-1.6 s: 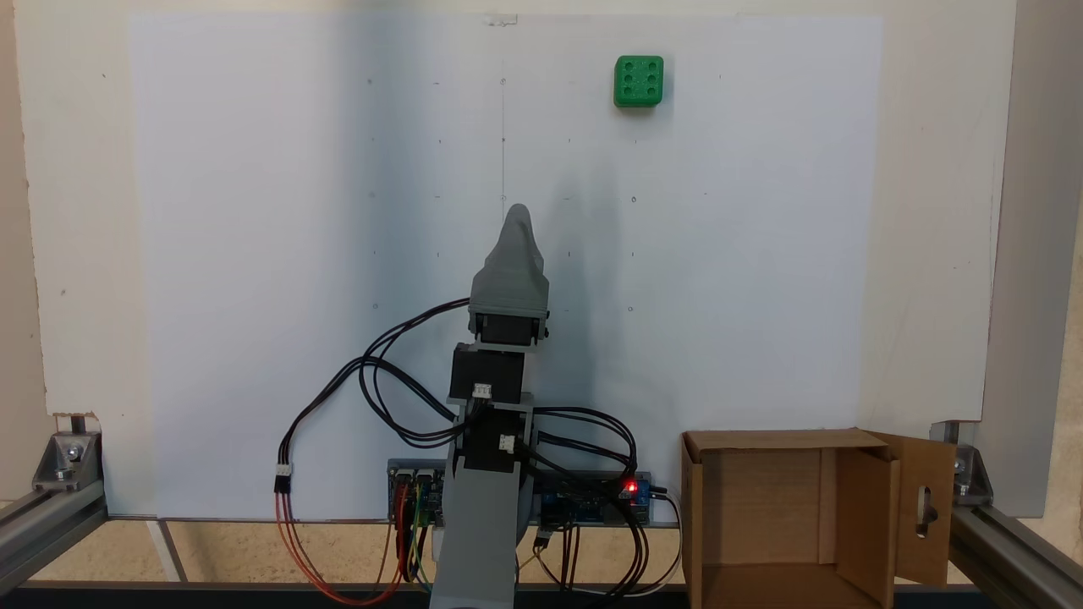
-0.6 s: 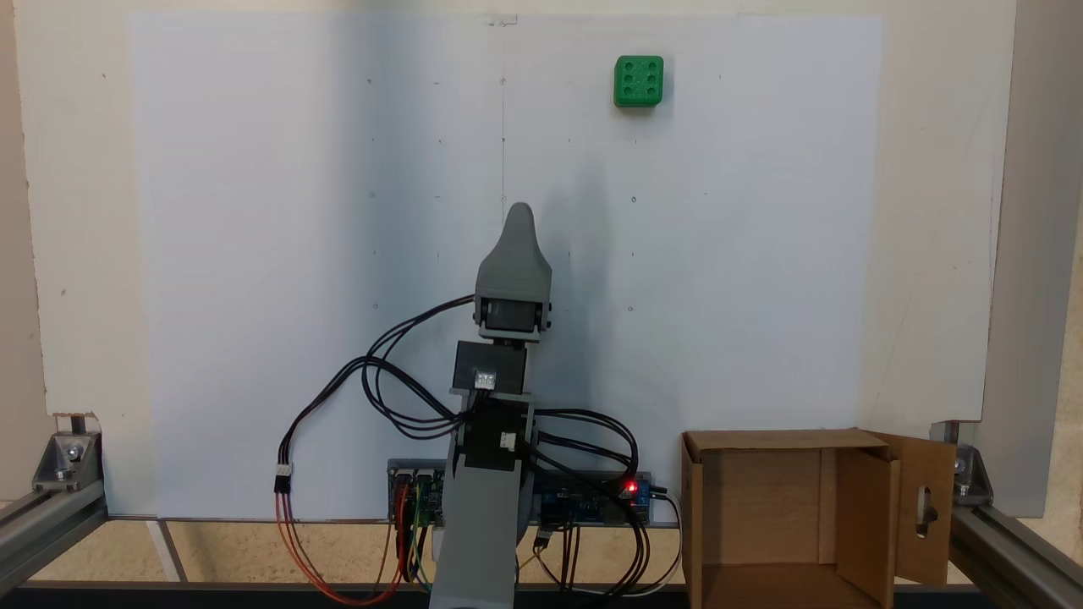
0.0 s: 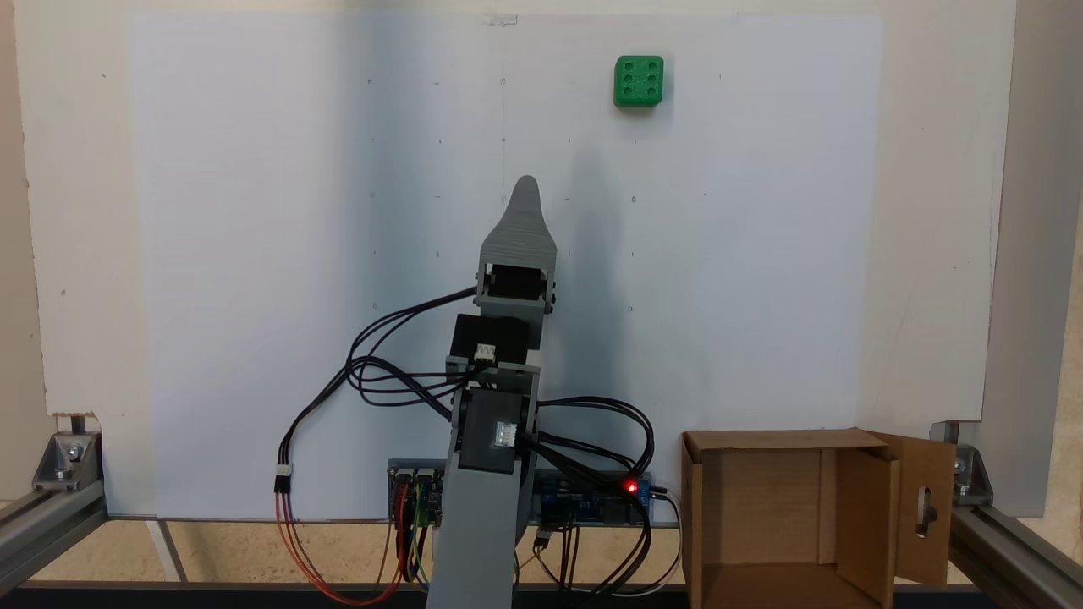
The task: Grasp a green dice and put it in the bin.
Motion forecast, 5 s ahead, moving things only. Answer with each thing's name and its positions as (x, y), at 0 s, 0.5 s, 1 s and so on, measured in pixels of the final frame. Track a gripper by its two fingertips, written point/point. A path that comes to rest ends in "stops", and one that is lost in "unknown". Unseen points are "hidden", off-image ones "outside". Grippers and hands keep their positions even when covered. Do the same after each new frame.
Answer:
gripper: (518, 151)/(519, 183) (552, 166)/(540, 218) (639, 92)/(608, 159) (688, 25)/(651, 103) (648, 9)/(641, 95) outside/(661, 35) outside/(659, 29) outside/(659, 25) outside/(663, 28) outside/(659, 29) outside/(671, 25)

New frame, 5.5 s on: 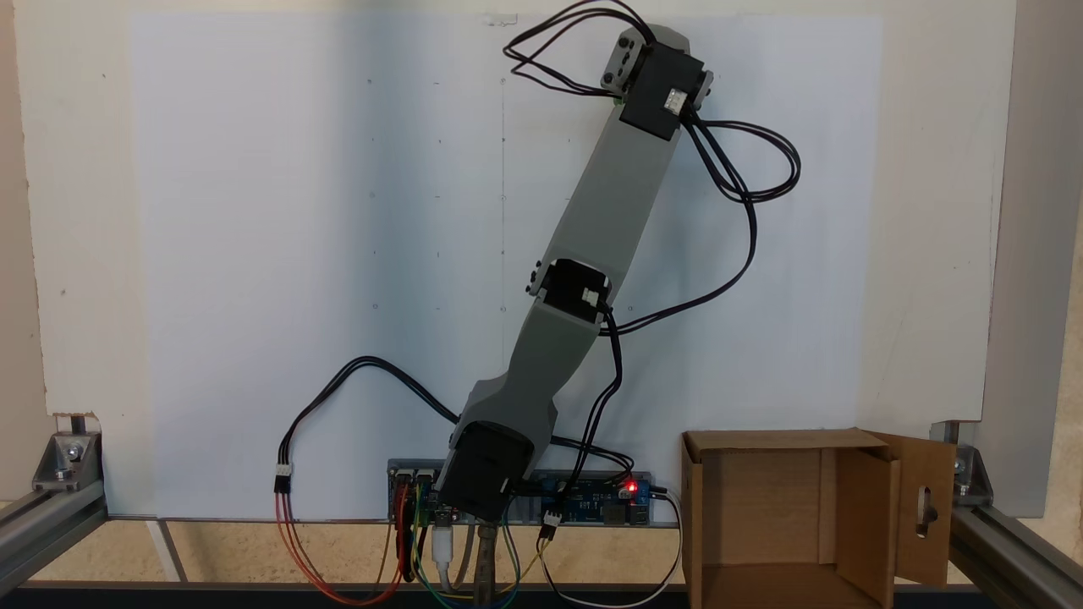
green dice: (638, 81) (640, 88) hidden hidden hidden (794, 516) hidden hidden (770, 497) stops
gripper: outside/(668, 30) outside/(679, 23) outside/(682, 17) (834, 125)/(812, 160) (987, 481)/(939, 484) (923, 557)/(881, 555) (936, 560)/(873, 556) (1044, 463)/(941, 467) (657, 69)/(636, 135) (484, 106)/(495, 144) (484, 151)/(495, 163)

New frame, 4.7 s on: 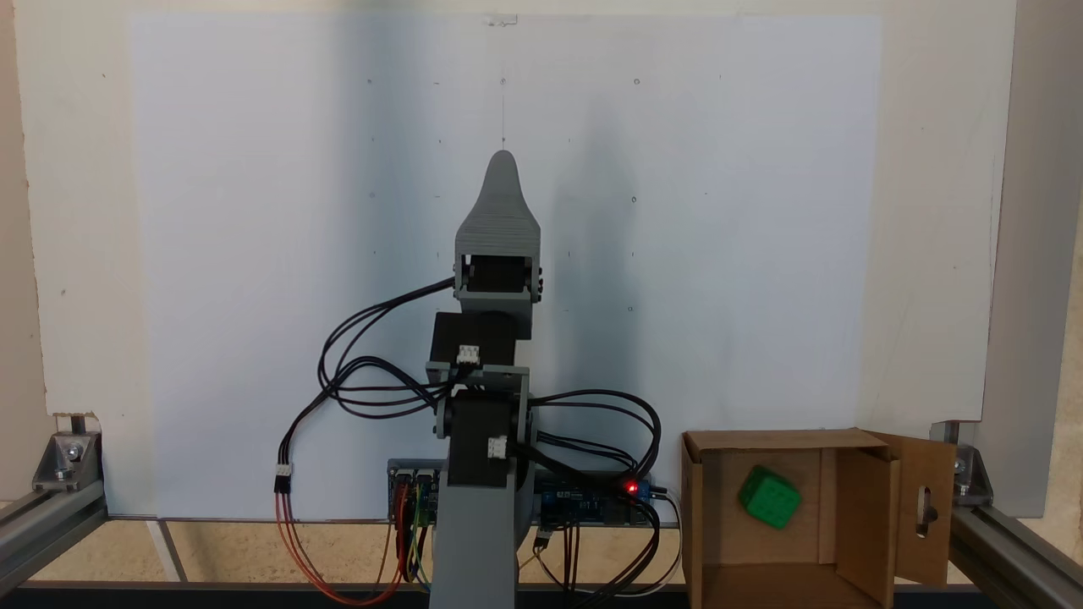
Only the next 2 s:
gripper: (484, 131)/(494, 159) (486, 174)/(497, 179) (486, 254)/(498, 225) (476, 357)/(490, 286) (475, 357)/(490, 286)

